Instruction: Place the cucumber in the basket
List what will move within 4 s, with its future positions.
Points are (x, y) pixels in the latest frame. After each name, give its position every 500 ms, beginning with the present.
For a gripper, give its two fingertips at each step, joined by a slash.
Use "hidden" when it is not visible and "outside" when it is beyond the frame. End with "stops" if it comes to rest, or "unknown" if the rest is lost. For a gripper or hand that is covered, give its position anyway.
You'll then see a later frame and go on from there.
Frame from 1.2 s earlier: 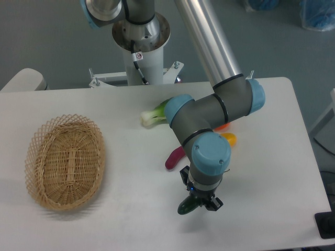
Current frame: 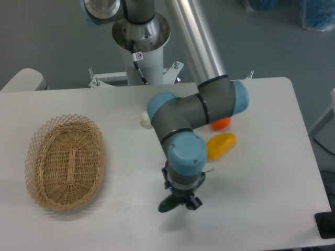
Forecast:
dark green cucumber: (182, 193) (146, 176) (113, 164) (83, 155) (75, 159) (70, 161) stops
gripper: (183, 200)/(181, 198) (146, 185)/(145, 183) (110, 164)/(109, 163) (82, 161)/(80, 159) (74, 163)/(70, 161) (82, 169)/(58, 155) (94, 176)/(68, 162) (140, 185)/(114, 170) (179, 197)/(156, 177)

